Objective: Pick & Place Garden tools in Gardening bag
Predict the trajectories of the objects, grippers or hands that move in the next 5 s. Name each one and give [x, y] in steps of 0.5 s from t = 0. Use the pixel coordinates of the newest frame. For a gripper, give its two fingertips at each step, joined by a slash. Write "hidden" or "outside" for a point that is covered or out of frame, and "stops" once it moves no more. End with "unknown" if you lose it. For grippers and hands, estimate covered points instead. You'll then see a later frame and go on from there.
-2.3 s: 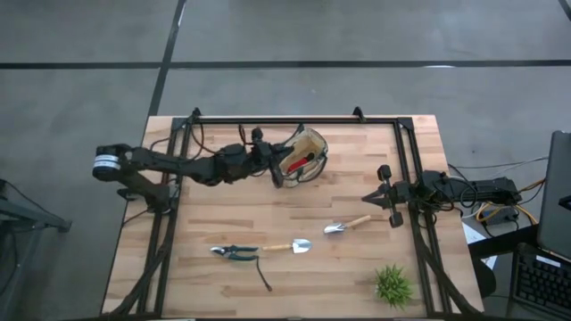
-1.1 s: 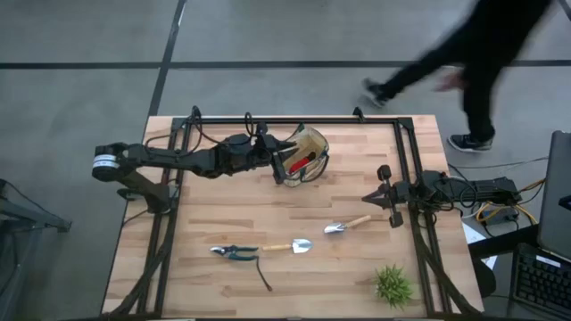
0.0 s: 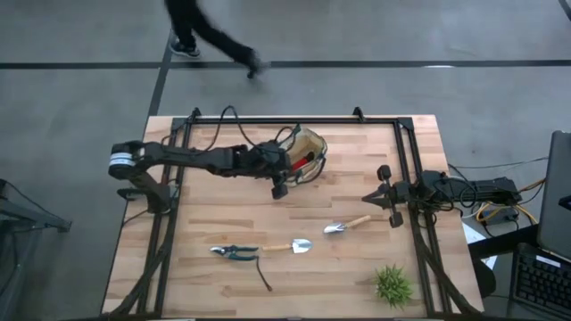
canvas gardening bag: [302, 156] [302, 156] [302, 156] [302, 156] [302, 156] [302, 157] [294, 162] [275, 167] stops
robot's left gripper: [294, 167]/[295, 173] [294, 169]/[295, 175] [294, 170]/[294, 171] [295, 173]/[295, 174] [295, 171]/[295, 178] [291, 175]/[291, 176] [274, 174]/[274, 175] [256, 175]/[256, 175] [256, 172]/[256, 178] [260, 167]/[259, 178] [278, 180]/[279, 192]

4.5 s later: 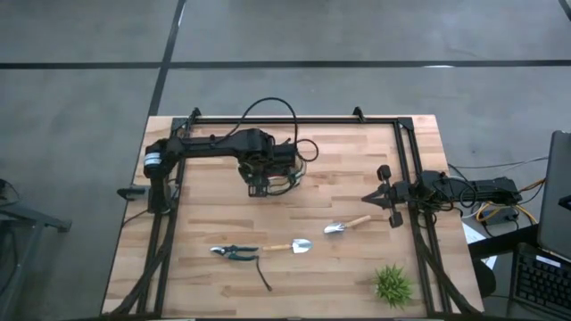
wide trowel with wooden handle: [288, 246] [288, 246] [288, 246] [288, 246] [288, 246] [287, 247] [286, 252] [290, 239] [285, 217] [273, 195] [273, 179]
robot's left gripper: [260, 167]/[259, 178] [278, 180]/[279, 192] [308, 217]/[307, 228] [302, 224]/[301, 235] [308, 237]/[307, 247] [303, 236]/[302, 246] [301, 247]/[300, 248] [308, 238]/[308, 239] [304, 216]/[304, 216] [282, 189]/[282, 189] [282, 172]/[282, 172]

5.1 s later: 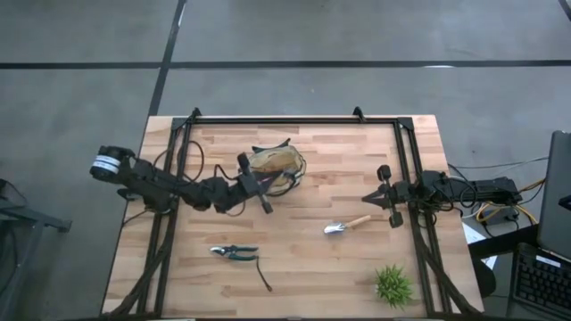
robot's left gripper: [283, 170]/[283, 170] [285, 168]/[285, 168] [295, 173]/[295, 174] [287, 177]/[287, 177] [282, 179]/[283, 180] [275, 179]/[276, 181] [284, 183]/[285, 187] [284, 174]/[287, 183] [282, 180]/[282, 180] [275, 181]/[275, 181] [265, 184]/[265, 184]

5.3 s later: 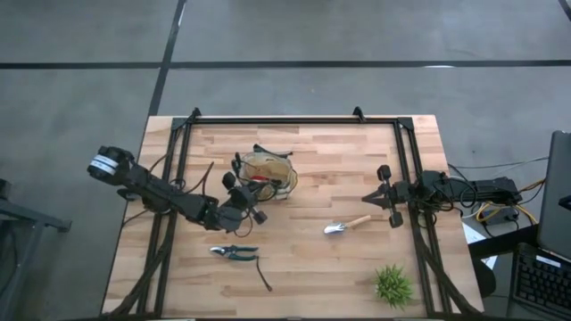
robot's left gripper: [265, 184]/[265, 184] [262, 179]/[267, 183] [259, 172]/[266, 180] [261, 190]/[261, 191] [247, 196]/[247, 197] [232, 193]/[232, 194] [224, 189]/[224, 190] [222, 193]/[222, 194] stops

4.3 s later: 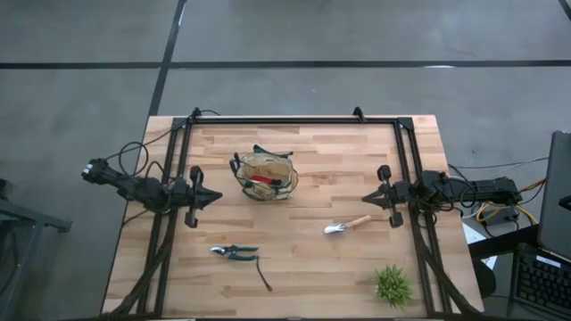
robot's right gripper: [362, 200]/[362, 200] [362, 200]/[362, 200] [362, 200]/[362, 200] [365, 195]/[365, 195] [357, 199]/[357, 199] [355, 208]/[355, 208] [353, 217]/[353, 216] [340, 229]/[340, 221] [335, 239]/[334, 229] [338, 235]/[337, 225] [333, 231]/[333, 223]

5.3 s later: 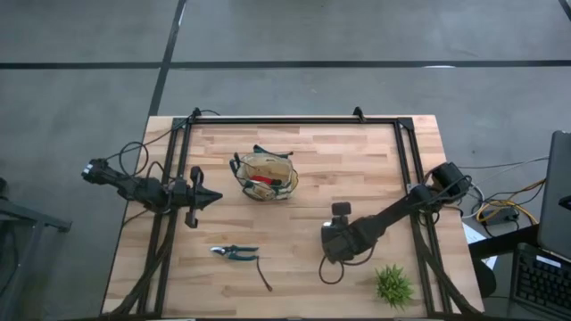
narrow trowel with wooden handle: [344, 222] [339, 218] [323, 222] [299, 224] [281, 213] [268, 203] [264, 194] [260, 187] [260, 184] stops
robot's right gripper: [331, 227]/[331, 222] [326, 221]/[326, 221] [309, 226]/[309, 226] [296, 228]/[296, 228] [278, 217]/[278, 217] [264, 202]/[264, 202] [260, 188]/[260, 188] [259, 188]/[259, 188] [259, 184]/[259, 184] [261, 184]/[261, 180] [262, 188]/[263, 177]

